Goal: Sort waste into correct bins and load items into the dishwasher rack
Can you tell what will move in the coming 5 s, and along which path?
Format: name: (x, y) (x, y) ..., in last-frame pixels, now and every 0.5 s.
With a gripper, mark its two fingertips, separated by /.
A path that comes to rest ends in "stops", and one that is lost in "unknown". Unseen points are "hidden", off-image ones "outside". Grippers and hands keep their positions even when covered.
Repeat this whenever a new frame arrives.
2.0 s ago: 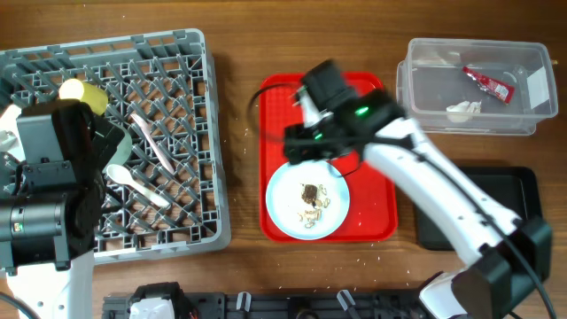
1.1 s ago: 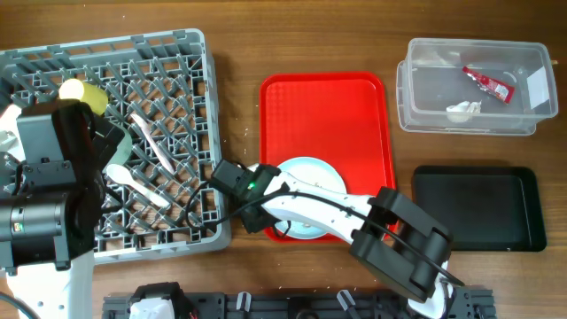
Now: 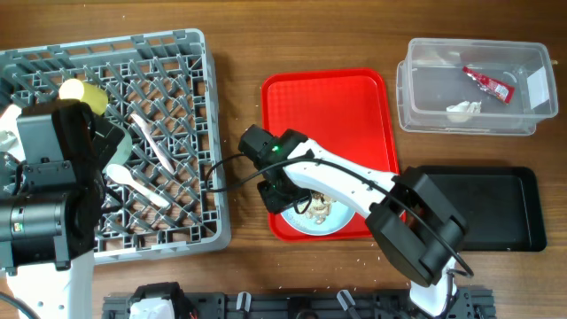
light blue plate: (317, 195) (326, 190) (357, 172) (397, 162) (435, 171) (472, 180) (502, 186) (502, 182) (502, 178) (503, 175) (498, 174)
rice and food scraps: (319, 202) (327, 198) (353, 183) (395, 174) (432, 187) (468, 199) (497, 210) (498, 214) stops
black tray: (479, 208) (479, 208) (482, 209) (493, 214) stops
robot's right gripper: (278, 208)/(290, 203) (289, 203)/(290, 202) (318, 174)/(318, 174) (360, 146)/(360, 146) (411, 138)/(411, 138) (476, 146)/(476, 147) (509, 147)/(510, 147) (512, 141)/(512, 141) (509, 140)/(509, 141) (513, 142)/(513, 143) (508, 137)/(508, 137)

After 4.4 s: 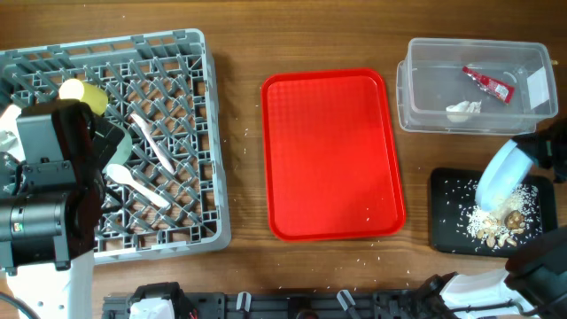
light blue plate: (504, 175) (499, 174) (493, 172) (484, 159) (324, 76) (211, 80) (184, 88) stops
red tray: (332, 154) (332, 154) (332, 154) (332, 154) (332, 154) (332, 154) (332, 154) (325, 155) (319, 155) stops
robot's right gripper: (515, 139)/(515, 140) (512, 136)/(512, 137) (510, 143)/(509, 144) (506, 134)/(506, 134) (349, 69)/(349, 69) (191, 81)/(192, 81) (271, 85)/(302, 92) (275, 161)/(275, 161) (260, 151)/(261, 151) (408, 138)/(437, 148) (423, 175)/(456, 201)

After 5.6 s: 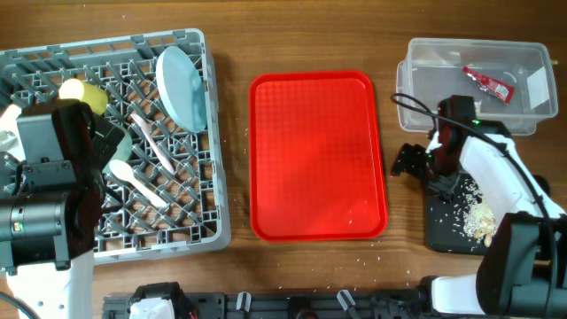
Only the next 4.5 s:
robot's left gripper: (54, 170)/(92, 122) (54, 170)/(92, 122) (54, 170)/(92, 122) (54, 170)/(92, 122) (54, 170)/(92, 122) (54, 170)/(92, 122) (112, 173)/(149, 139) (144, 174)/(182, 161) (164, 166)/(210, 172) (163, 166)/(210, 173)
robot's right gripper: (395, 174)/(428, 193) (378, 168)/(418, 185) (394, 199)/(434, 214) (389, 165)/(431, 152) (407, 162)/(456, 161) stops

